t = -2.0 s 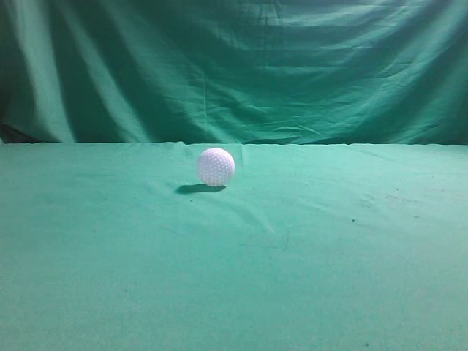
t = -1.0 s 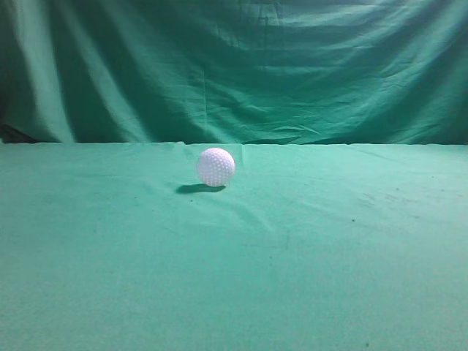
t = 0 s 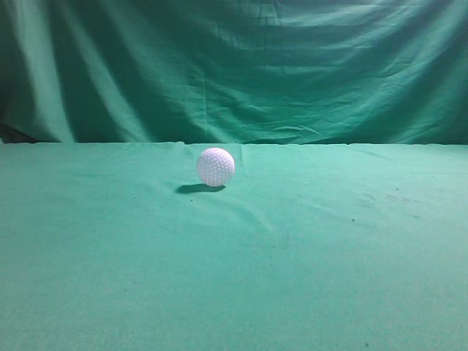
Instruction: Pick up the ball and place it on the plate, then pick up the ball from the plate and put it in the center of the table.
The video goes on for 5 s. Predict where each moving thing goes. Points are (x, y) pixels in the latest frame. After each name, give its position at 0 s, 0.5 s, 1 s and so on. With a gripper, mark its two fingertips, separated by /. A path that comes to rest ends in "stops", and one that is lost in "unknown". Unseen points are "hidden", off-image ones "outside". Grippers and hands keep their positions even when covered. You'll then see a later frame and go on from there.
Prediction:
white dimpled ball: (216, 167) (216, 167) (216, 167) (216, 167) (216, 167) (216, 167) (216, 167) (214, 167) (185, 117) (113, 9) hidden
left gripper: outside outside outside (103, 58)/(130, 49) (174, 112)/(226, 105) (190, 156)/(244, 156) (189, 175)/(237, 179) (200, 178)/(228, 181) (170, 131)/(198, 131) (97, 26)/(128, 18) outside

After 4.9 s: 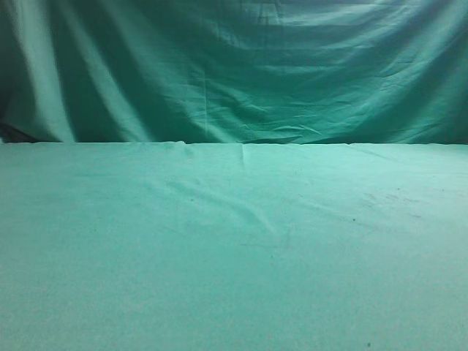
white dimpled ball: hidden hidden hidden hidden hidden hidden hidden (25, 174) (151, 184) (267, 188) (340, 188)
right gripper: outside outside outside outside (464, 71)/(467, 67) (465, 71)/(467, 68) outside outside outside outside (433, 73)/(461, 69)

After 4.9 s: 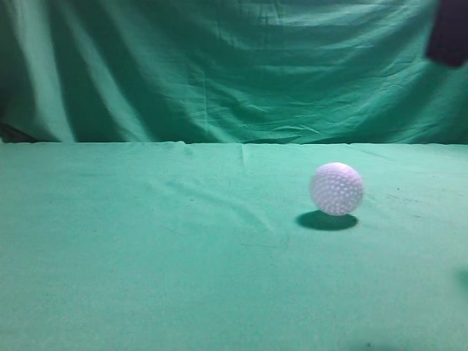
white dimpled ball: (336, 189) (362, 186) (380, 183) (383, 183) (315, 106) (232, 94) (214, 139) (204, 161) stops
right gripper: (443, 61)/(467, 59) (379, 132)/(424, 126) (339, 188)/(400, 180) (354, 203)/(402, 197) (290, 123)/(329, 123) (211, 109)/(248, 108) (194, 154)/(229, 151) (177, 155)/(220, 150) outside outside outside

